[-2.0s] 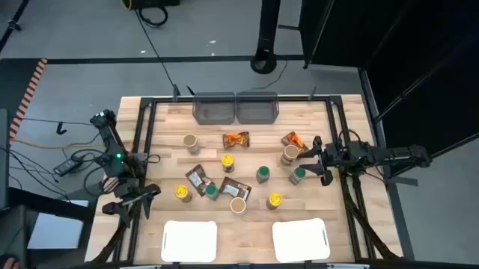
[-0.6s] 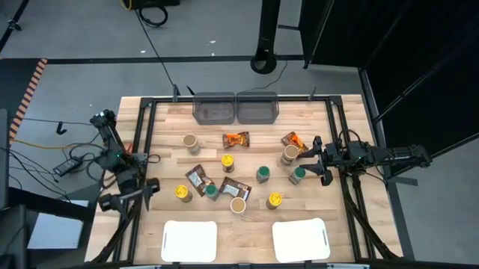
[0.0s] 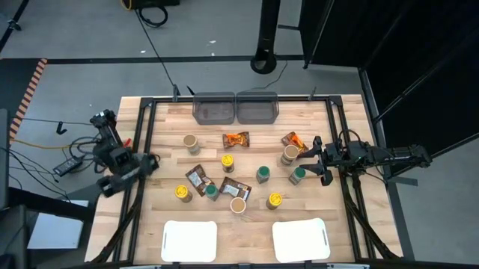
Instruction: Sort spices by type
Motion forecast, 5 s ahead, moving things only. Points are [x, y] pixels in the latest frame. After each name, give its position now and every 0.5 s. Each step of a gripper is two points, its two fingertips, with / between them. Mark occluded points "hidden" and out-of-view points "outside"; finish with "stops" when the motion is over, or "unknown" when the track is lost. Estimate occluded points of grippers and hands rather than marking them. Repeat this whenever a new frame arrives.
robot's left gripper: [151, 173]/[133, 185] [162, 134]/[163, 146] [157, 118]/[163, 132] [175, 135]/[173, 151] [183, 135]/[191, 148] [189, 134]/[193, 149] [187, 125]/[192, 142] [189, 130]/[191, 146] [188, 131]/[191, 147] [191, 133]/[193, 148] [192, 137]/[193, 148]
robot's right gripper: [299, 166]/[297, 156] [299, 153]/[299, 143] [312, 141]/[309, 134] [341, 124]/[336, 117] [327, 116]/[331, 107] [316, 124]/[321, 113] [314, 126]/[321, 111] stops

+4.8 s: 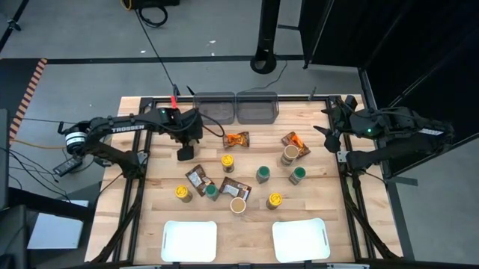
spice jar with tan lid: [192, 144] [193, 141] [197, 116] [200, 100] [203, 101] [206, 101] hidden hidden hidden [206, 101] [206, 101]
robot's left gripper: [192, 136]/[193, 150] [193, 135]/[195, 146] [194, 105]/[201, 116] [190, 89]/[198, 97] [201, 90]/[208, 98] [200, 90]/[208, 99] [199, 90]/[208, 103] [215, 90]/[219, 106] [227, 130]/[225, 148] [228, 147]/[225, 165] [229, 152]/[226, 169]

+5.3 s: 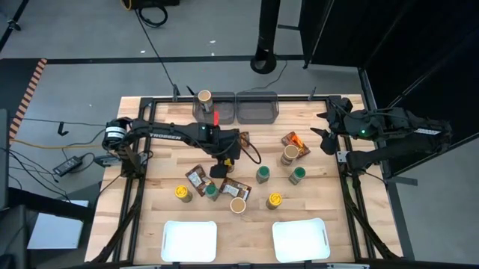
spice jar with yellow lid: [228, 163] [228, 163] [229, 162] [232, 156] [215, 191] [198, 209] [181, 227] [178, 233] stops
robot's left gripper: [231, 153]/[228, 168] [228, 156]/[226, 167] [231, 152]/[231, 163] [229, 145]/[230, 157] [211, 182]/[214, 195] [180, 210]/[187, 222] [174, 221]/[180, 232] [173, 228]/[179, 239] [173, 229]/[180, 241] [173, 227]/[181, 243] [172, 215]/[182, 231]
robot's right gripper: [310, 130]/[316, 117] [311, 130]/[316, 117] [311, 130]/[316, 117] [311, 130]/[316, 117] [311, 130]/[316, 117] [311, 129]/[316, 117] [311, 129]/[316, 117] [310, 129]/[316, 117] [310, 129]/[316, 117] [309, 129]/[315, 116] [302, 139]/[307, 123]

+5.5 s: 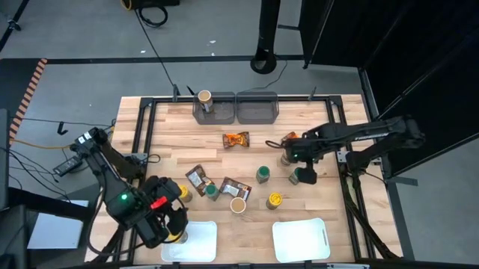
spice jar with green lid: [297, 176] [297, 176] [297, 176] [299, 174] [304, 201] hidden hidden hidden hidden [311, 226] [311, 226]
robot's left gripper: [177, 193]/[188, 208] [176, 191]/[187, 206] [176, 189]/[186, 204] [177, 184]/[188, 198] [180, 169]/[189, 185] [181, 157]/[189, 174] [182, 155]/[190, 172] [182, 155]/[190, 172] [182, 156]/[189, 173] [179, 155]/[184, 172] [176, 173]/[179, 190]
robot's right gripper: [300, 175]/[302, 158] [299, 178]/[301, 161] [299, 177]/[301, 164] [299, 177]/[300, 167] [306, 201]/[305, 189] [318, 228]/[317, 216] [316, 232]/[314, 220] [314, 236]/[312, 216] [309, 220]/[307, 202] [306, 200]/[308, 182] [308, 201]/[310, 183]

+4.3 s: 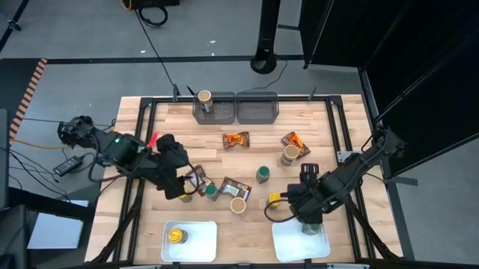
spice jar with yellow lid: [183, 194] [183, 194] [183, 194] [183, 194] [183, 194] [184, 194] [186, 196] [191, 200] [191, 214] [191, 225] [193, 228]
robot's left gripper: [188, 157]/[192, 176] [177, 166]/[181, 183] [180, 176]/[181, 193] [182, 178]/[182, 196] [181, 184]/[181, 200] [183, 186]/[182, 202] [185, 189]/[184, 200] [188, 189]/[188, 201] [189, 206]/[189, 219] [189, 215]/[189, 228] [191, 217]/[190, 230]
robot's right gripper: [303, 202]/[303, 184] [308, 201]/[310, 183] [305, 198]/[308, 180] [305, 197]/[308, 180] [306, 197]/[309, 180] [306, 196]/[309, 180] [306, 195]/[309, 179] stops

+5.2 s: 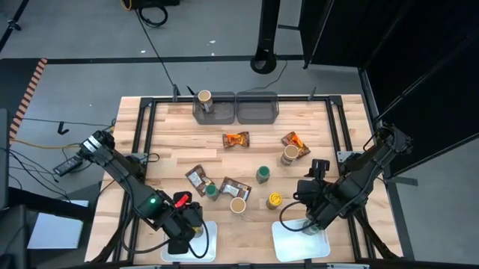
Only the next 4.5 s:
robot's left gripper: [193, 220]/[192, 233] [188, 218]/[188, 231] [190, 216]/[189, 233] [190, 209]/[189, 227] [192, 191]/[192, 209] [193, 188]/[193, 206] [192, 183]/[191, 201] [196, 179]/[198, 196] [207, 181]/[210, 198] [208, 180]/[212, 198]
robot's right gripper: [304, 193]/[306, 176] [305, 192]/[307, 176] [305, 192]/[307, 176] [298, 179]/[302, 163] [285, 188]/[288, 173] [274, 196]/[274, 180] [274, 199]/[275, 182] [274, 202]/[276, 185] [286, 197]/[293, 181] [280, 206]/[285, 191]

